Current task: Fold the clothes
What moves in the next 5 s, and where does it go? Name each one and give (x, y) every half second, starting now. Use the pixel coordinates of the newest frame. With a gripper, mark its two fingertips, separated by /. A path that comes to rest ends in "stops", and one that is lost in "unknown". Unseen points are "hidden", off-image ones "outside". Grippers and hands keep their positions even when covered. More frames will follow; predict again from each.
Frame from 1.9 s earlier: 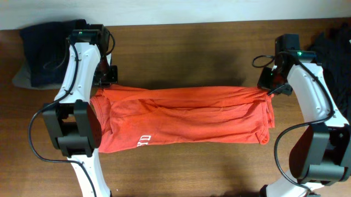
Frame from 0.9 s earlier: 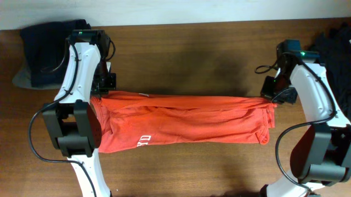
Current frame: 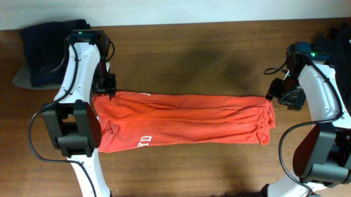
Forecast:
robot's left gripper: (93, 100)/(110, 99) (99, 91)/(114, 90) (104, 99)/(115, 96) (110, 102)/(113, 101) (110, 107)/(110, 107) (102, 115)/(104, 115) (96, 136)/(107, 134) (97, 132)/(106, 131) (89, 114)/(116, 107) stops
robot's right gripper: (270, 101)/(287, 108) (269, 101)/(287, 108) (269, 101)/(287, 108) (269, 100)/(287, 107) (269, 100)/(287, 107) (267, 102)/(285, 110) (266, 102)/(286, 111) (259, 100)/(279, 109) (243, 93)/(263, 104) (240, 97)/(258, 109) (244, 102)/(259, 112)

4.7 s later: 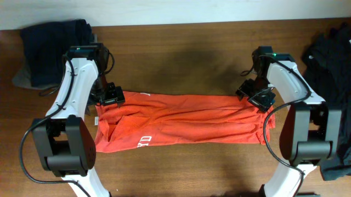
robot's left gripper: (91, 115)/(118, 108) (91, 115)/(118, 108) (91, 115)/(118, 108) (91, 115)/(118, 108) (91, 114)/(118, 107) (91, 114)/(118, 107) (96, 111)/(123, 105) (147, 105)/(151, 105) (167, 113)/(167, 113) (157, 122)/(157, 122) (139, 123)/(139, 123)
robot's right gripper: (241, 101)/(257, 112) (246, 106)/(259, 116) (253, 114)/(261, 120) (259, 116)/(260, 116) (263, 124)/(263, 124) (271, 127)/(275, 129) (251, 122)/(277, 129) (234, 115)/(238, 117) (225, 116)/(225, 116) (235, 120)/(235, 120) (242, 121)/(243, 121)

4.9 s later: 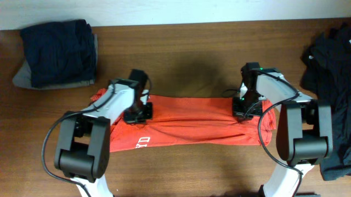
orange T-shirt: (182, 121) (173, 122) (165, 123) (159, 124) (155, 125) stops
robot's left gripper: (144, 123)/(144, 123) (128, 124)/(128, 124) (104, 128)/(105, 128) (88, 134)/(89, 134) (88, 134)/(89, 134) (88, 134)/(89, 134) (87, 135)/(89, 134) (80, 127)/(82, 126) (69, 117)/(93, 103) (84, 111)/(106, 96) (64, 116)/(94, 106)
robot's right gripper: (239, 120)/(240, 120) (244, 119)/(245, 120) (249, 112)/(252, 113) (248, 113)/(248, 113) (235, 109)/(236, 109) (230, 113)/(230, 113) (232, 109)/(233, 109) (250, 99)/(250, 99) (248, 78)/(275, 84) (258, 83)/(288, 90) (260, 110)/(291, 119)

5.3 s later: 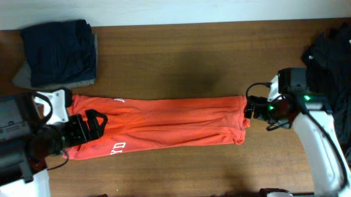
orange T-shirt: (156, 124) (156, 124) (156, 124) (156, 124) (155, 124) (154, 124) (154, 124) (169, 122) (170, 122) (164, 123) (159, 124)
robot's left gripper: (77, 129)/(105, 120) (85, 137)/(111, 127) stops
robot's right gripper: (245, 110)/(271, 117) (251, 109)/(268, 120) (245, 113)/(258, 122) (242, 117)/(254, 125) (236, 117)/(248, 125) (226, 117)/(235, 122) (232, 125)/(232, 125) (252, 111)/(252, 111) (244, 109)/(245, 109) (214, 117)/(216, 117) (203, 120)/(204, 119)

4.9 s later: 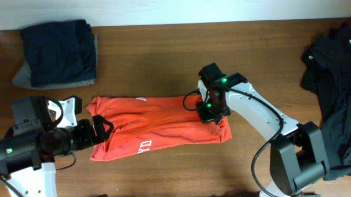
robot's right gripper: (203, 120)/(205, 119) (200, 120)/(201, 120) (192, 122)/(198, 121) (186, 122)/(202, 120) (209, 99)/(232, 99) (202, 113)/(220, 115) (201, 112)/(218, 115) (197, 113)/(212, 114) (195, 114)/(210, 115) (201, 114)/(217, 115) (200, 112)/(216, 114)

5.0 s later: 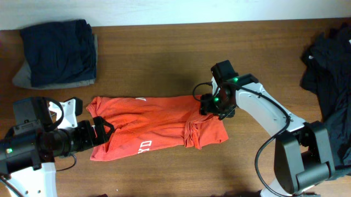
robot's right gripper: (200, 112)/(216, 114) (195, 116)/(210, 117) (197, 112)/(197, 112) (190, 103)/(191, 103) (179, 109)/(184, 109) (185, 102)/(197, 103) (186, 107)/(198, 107) (176, 124)/(184, 123) (174, 124)/(180, 123) (164, 129)/(170, 128) (180, 92)/(187, 91)

